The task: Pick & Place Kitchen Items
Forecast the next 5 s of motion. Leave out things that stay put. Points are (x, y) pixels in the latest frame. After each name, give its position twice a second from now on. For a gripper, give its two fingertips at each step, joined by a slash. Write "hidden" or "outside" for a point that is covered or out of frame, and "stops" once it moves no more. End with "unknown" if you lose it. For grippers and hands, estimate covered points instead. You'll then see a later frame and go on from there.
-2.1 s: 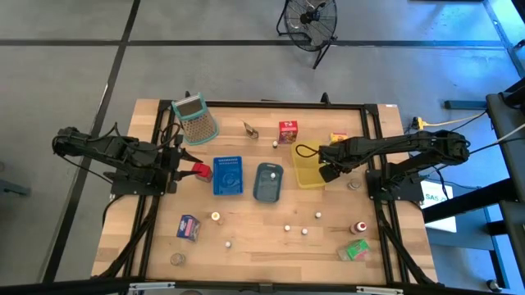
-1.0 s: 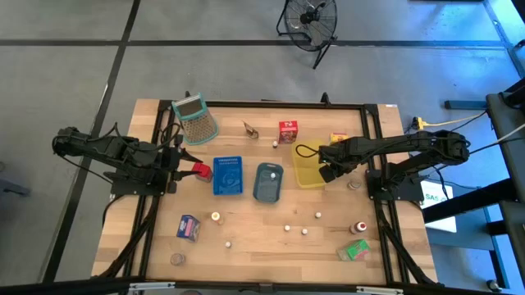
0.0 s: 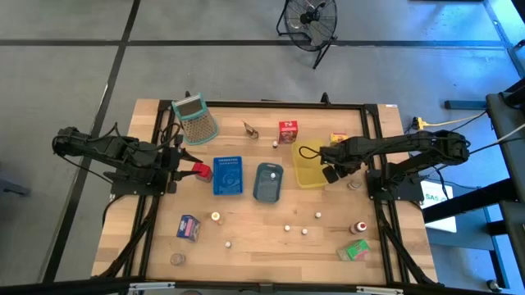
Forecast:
robot's right gripper: (343, 172)/(347, 170) (346, 168)/(350, 166) (326, 171)/(329, 169) (291, 181)/(292, 177) (268, 176)/(269, 172) (266, 173)/(267, 170) (265, 177)/(266, 173) (266, 178)/(266, 174) stops

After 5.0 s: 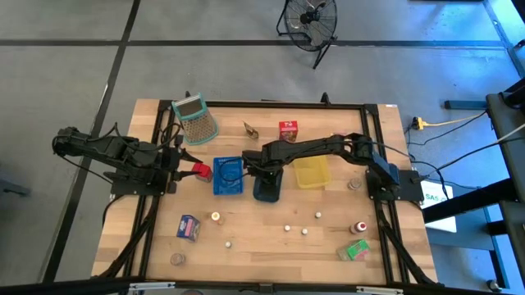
robot's left gripper: (203, 164)/(202, 173) (203, 164)/(202, 173) (203, 164)/(202, 173) (203, 164)/(202, 173) (203, 164)/(202, 173) (203, 164)/(202, 173) (203, 164)/(202, 173) (204, 167)/(202, 176) (204, 168)/(201, 179) (204, 162)/(203, 175) (203, 150)/(204, 167)
robot's right gripper: (267, 181)/(268, 175) (267, 181)/(267, 175) (265, 181)/(265, 175) (263, 181)/(264, 175) (262, 181)/(263, 174) (260, 182)/(261, 176) (269, 181)/(270, 174) (272, 181)/(274, 174) (273, 188)/(274, 181) (273, 199)/(274, 191) (273, 206)/(274, 199)

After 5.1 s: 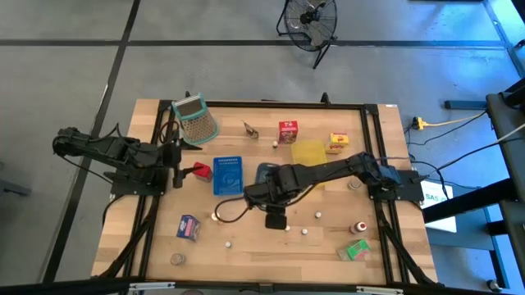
robot's left gripper: (203, 150)/(204, 167) (196, 159)/(194, 175) (197, 158)/(197, 174) (195, 158)/(195, 174) (196, 161)/(195, 177) (197, 160)/(195, 175) (198, 161)/(195, 175) (200, 162)/(197, 176) (201, 165)/(197, 179) (200, 167)/(198, 178) (197, 167)/(194, 177)

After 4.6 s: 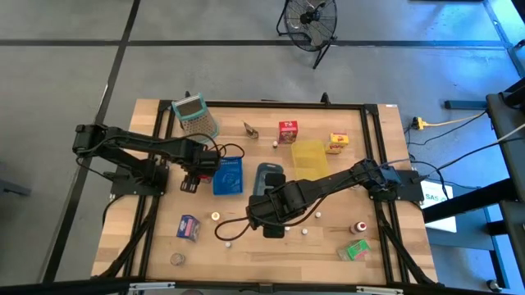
red-capped spice container: (203, 173) (201, 169) (204, 164) (208, 159) (215, 157) (227, 158) (233, 159) (230, 161) stops
robot's left gripper: (200, 167)/(198, 178) (196, 165)/(193, 176) (194, 156)/(192, 167) (199, 148)/(197, 160) (210, 149)/(207, 162) (224, 150)/(221, 162) (227, 151)/(226, 162) (223, 153)/(222, 165) stops
robot's right gripper: (267, 209)/(267, 201) (266, 209)/(267, 201) (271, 208)/(271, 200) (278, 210)/(278, 203) (290, 194)/(290, 187) (295, 195)/(296, 188) (301, 193)/(301, 186) stops

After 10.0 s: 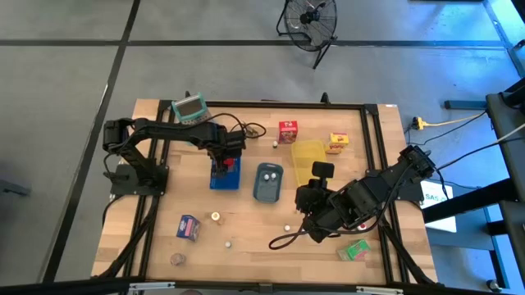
robot's left gripper: (223, 153)/(223, 167) (224, 151)/(224, 165) (223, 149)/(223, 164) (217, 141)/(218, 157) (202, 149)/(204, 165) (189, 159)/(192, 176) (187, 164)/(189, 181) (179, 173)/(185, 188) (183, 171)/(188, 188) (183, 168)/(190, 188) (174, 184)/(187, 201)
robot's right gripper: (301, 193)/(302, 187) (301, 194)/(302, 187) (300, 194)/(302, 187) (298, 195)/(300, 189) (297, 196)/(298, 189) (296, 196)/(298, 190) (292, 201)/(293, 194) stops

